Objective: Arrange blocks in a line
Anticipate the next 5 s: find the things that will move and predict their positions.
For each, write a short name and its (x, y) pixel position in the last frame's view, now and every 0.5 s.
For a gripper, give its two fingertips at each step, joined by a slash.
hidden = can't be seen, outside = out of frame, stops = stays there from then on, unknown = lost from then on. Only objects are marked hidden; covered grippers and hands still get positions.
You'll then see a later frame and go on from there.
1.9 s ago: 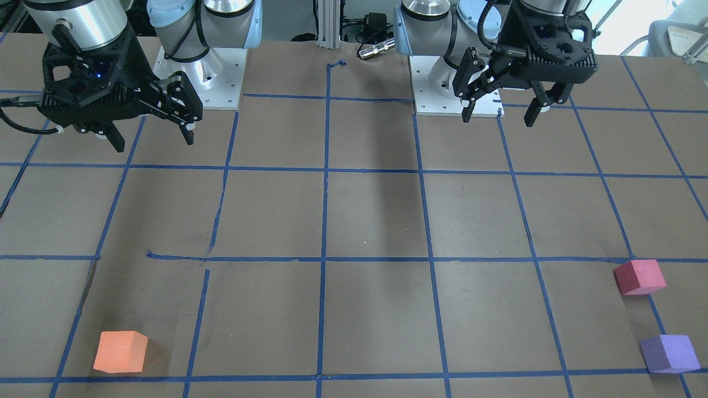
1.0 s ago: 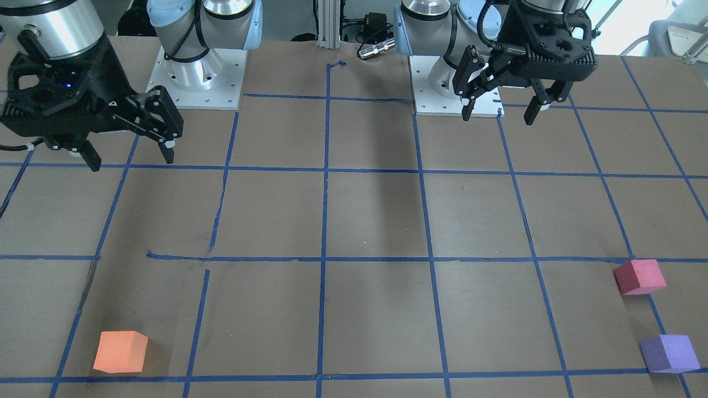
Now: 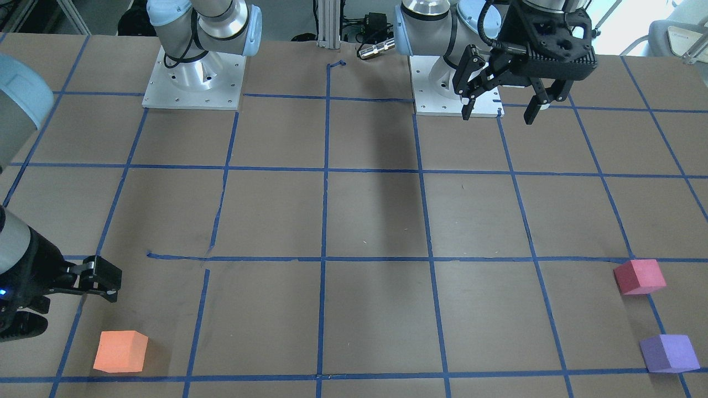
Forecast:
orange block: (121, 352) (121, 352) (121, 352) (121, 352) (121, 352) (121, 352) (123, 352) (129, 354) (154, 349) (234, 328) (314, 307)
robot's right gripper: (112, 292)/(49, 302) (104, 324)/(40, 340) (103, 331)/(42, 348) (102, 331)/(42, 347) (108, 330)/(50, 345) (128, 342)/(75, 353) (141, 349)/(92, 354) (144, 354)/(113, 354) (188, 354)/(158, 354) (293, 329)/(264, 331) (346, 304)/(320, 307)

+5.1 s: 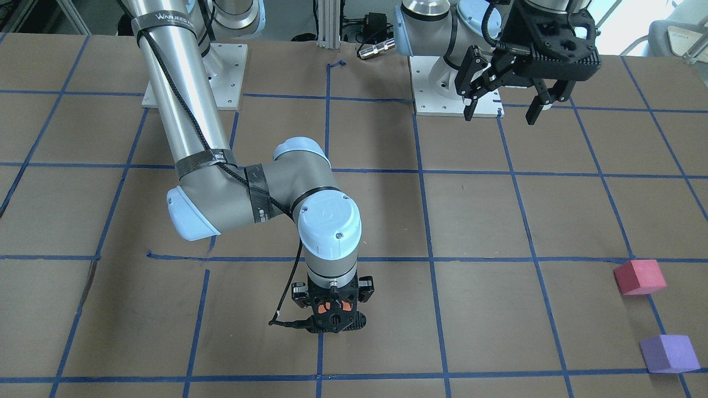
robot's left gripper: (526, 121)/(469, 118) (523, 123)/(467, 119) (520, 124)/(464, 120) (520, 131)/(464, 126) (518, 159)/(463, 156) (490, 227)/(437, 224) (408, 269)/(359, 268) (369, 278)/(326, 278) (356, 282)/(314, 282) (354, 291)/(312, 291) (350, 302)/(312, 303)
robot's right gripper: (348, 302)/(322, 305) (348, 296)/(322, 298) (348, 296)/(322, 296) (355, 293)/(317, 295) (352, 288)/(308, 291) (272, 256)/(220, 258) (210, 171)/(152, 177) (197, 130)/(137, 136) (197, 136)/(138, 142) (192, 141)/(131, 147) (191, 142)/(130, 147)

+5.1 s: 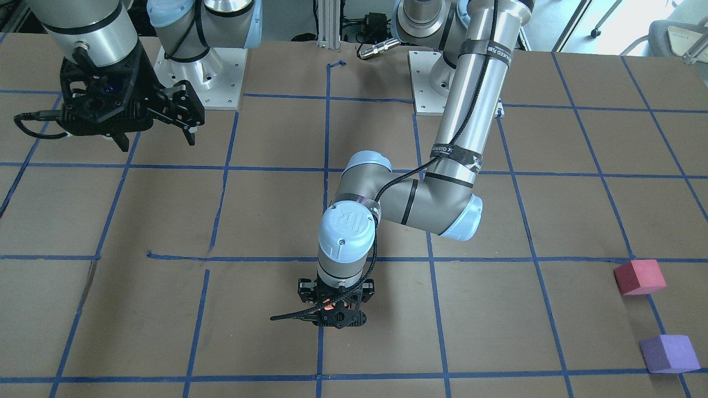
orange block: (336, 301) (385, 305) (450, 308) (549, 306) (638, 304) (657, 300) (671, 297) (665, 300) (663, 303) (660, 307) (657, 311)
robot's left gripper: (349, 303)/(316, 303) (366, 303)/(342, 303) (452, 312)/(427, 312) (569, 319)/(545, 322) (644, 310)/(620, 311) (676, 304)/(653, 304) (675, 303)/(652, 304) (668, 306)/(646, 306) (665, 309)/(643, 310) (663, 316)/(642, 316) (659, 318)/(637, 318)

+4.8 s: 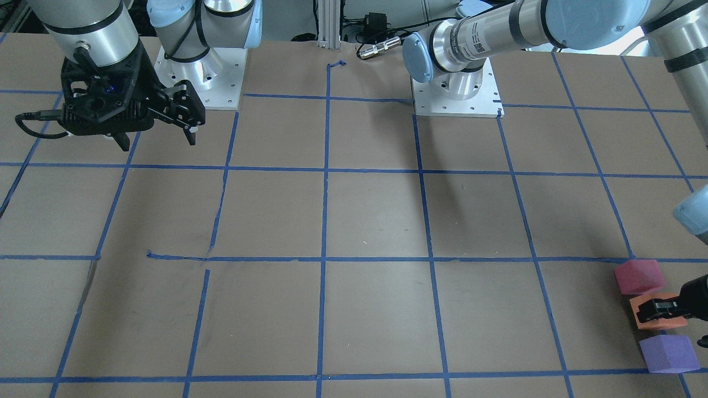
robot's left gripper: (661, 317)/(639, 318) (656, 318)/(635, 319) (658, 320)/(636, 321) (657, 320)/(635, 320) (658, 321)/(636, 321) (659, 320)/(636, 320) (658, 319)/(636, 319) (676, 317)/(637, 317) (701, 296)/(655, 294) (663, 252)/(613, 245) (587, 186)/(533, 185)

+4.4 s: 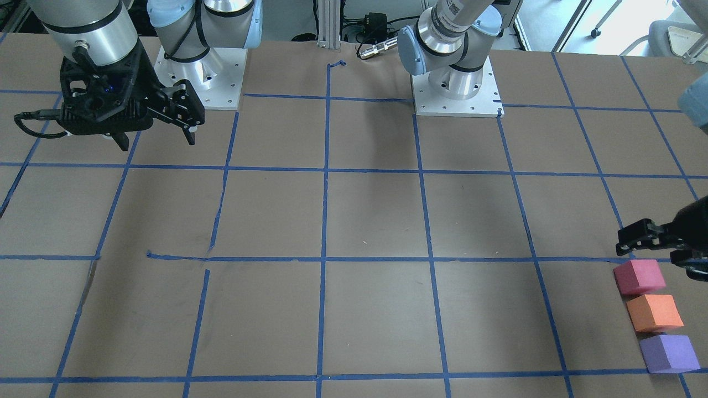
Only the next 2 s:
robot's left gripper: (671, 260)/(621, 253) (599, 195)/(546, 193) (545, 135)/(489, 137) (517, 116)/(462, 118) (521, 128)/(465, 130)

